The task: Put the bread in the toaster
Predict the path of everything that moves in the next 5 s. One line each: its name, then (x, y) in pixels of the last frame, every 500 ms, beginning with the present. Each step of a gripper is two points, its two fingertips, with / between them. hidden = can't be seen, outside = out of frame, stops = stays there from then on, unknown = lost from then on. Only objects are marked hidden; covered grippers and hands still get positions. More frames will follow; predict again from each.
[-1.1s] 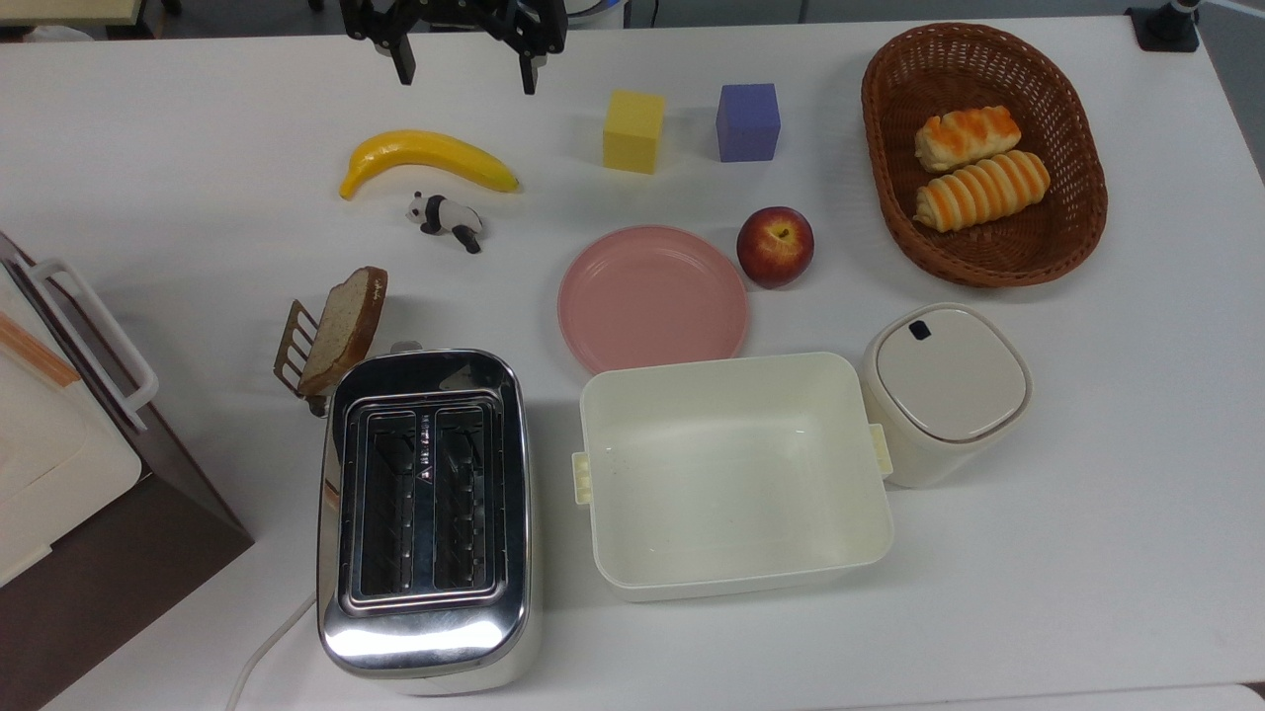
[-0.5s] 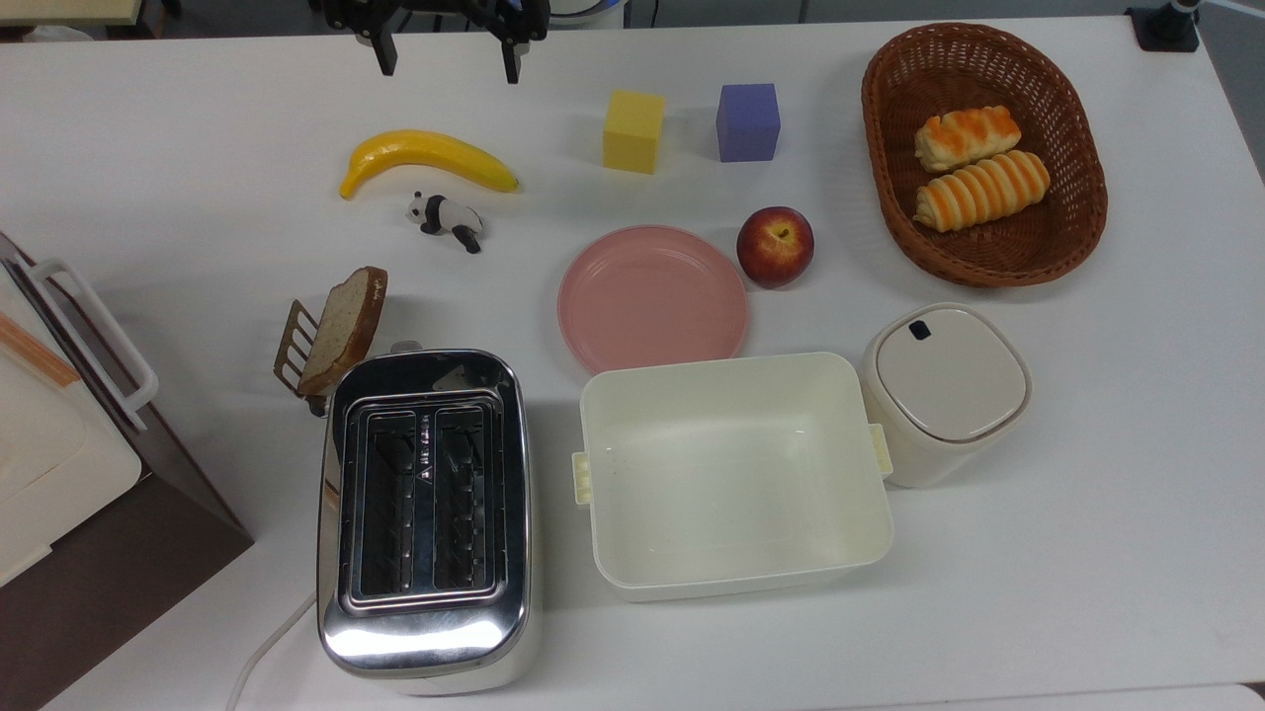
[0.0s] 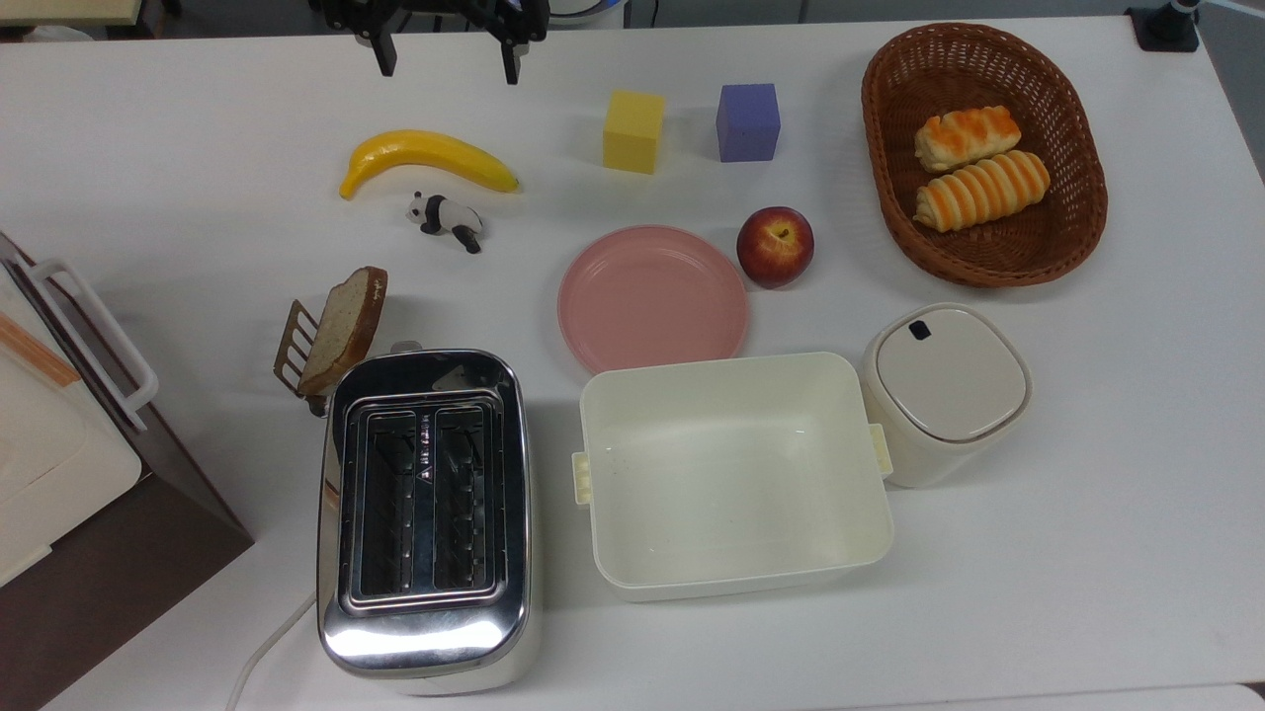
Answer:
slice of bread: (342, 334) (342, 334) (342, 334) (342, 334) (341, 334) (338, 334) (322, 333) (278, 318) (269, 302) (301, 293) (425, 356)
gripper: (393, 68)/(508, 76) (364, 178)/(470, 194) (355, 226)/(455, 242) (327, 263)/(422, 282) (312, 273)/(405, 293) (338, 294)/(374, 302) (346, 299)/(359, 302) (279, 277)/(293, 282) (214, 216)/(230, 222) (302, 224)/(320, 228) (428, 290)/(446, 293)

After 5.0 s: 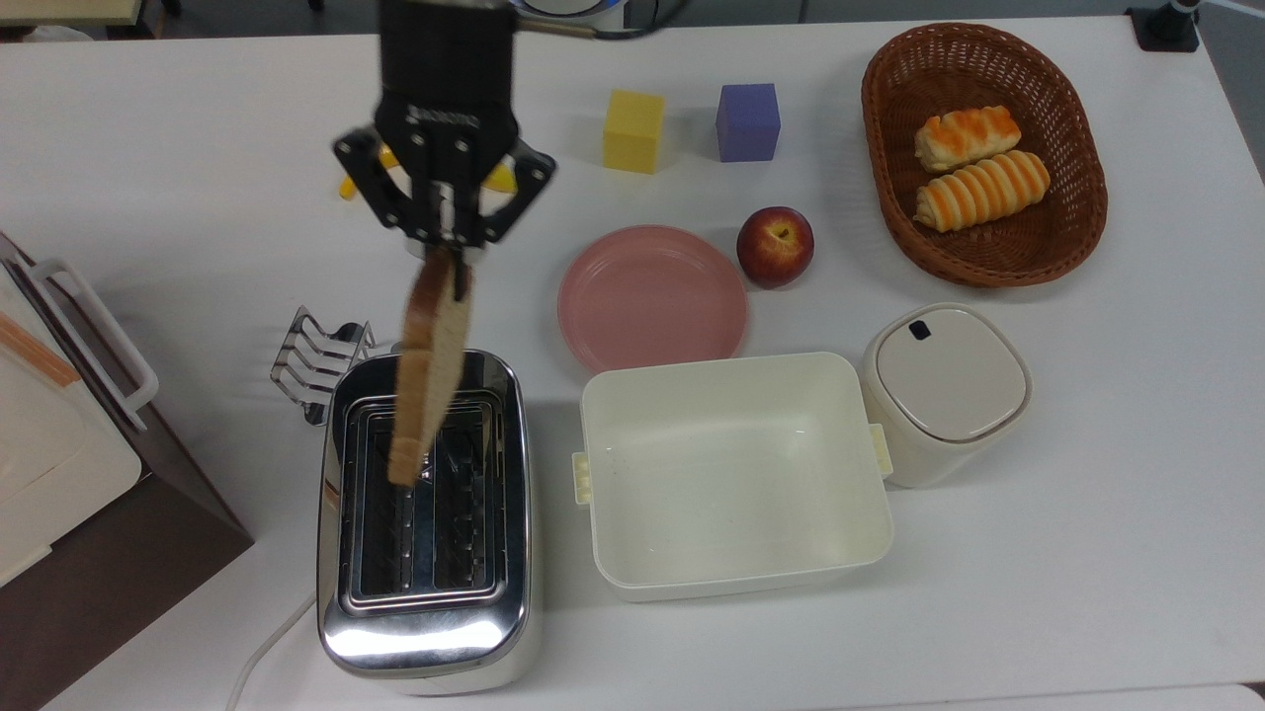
slice of bread: (431, 359) (465, 421) (458, 435) (438, 436) (418, 435) (430, 439) (445, 447) (447, 486) (445, 498) (442, 486) (441, 486)
gripper: (434, 294)/(452, 297) (473, 361)/(491, 363) (464, 371)/(481, 374) (440, 373)/(457, 375) (424, 372)/(442, 375) (434, 378)/(451, 380) (448, 386)/(466, 388) (444, 387)/(475, 392) (395, 364)/(517, 382) (363, 197)/(482, 228) outside

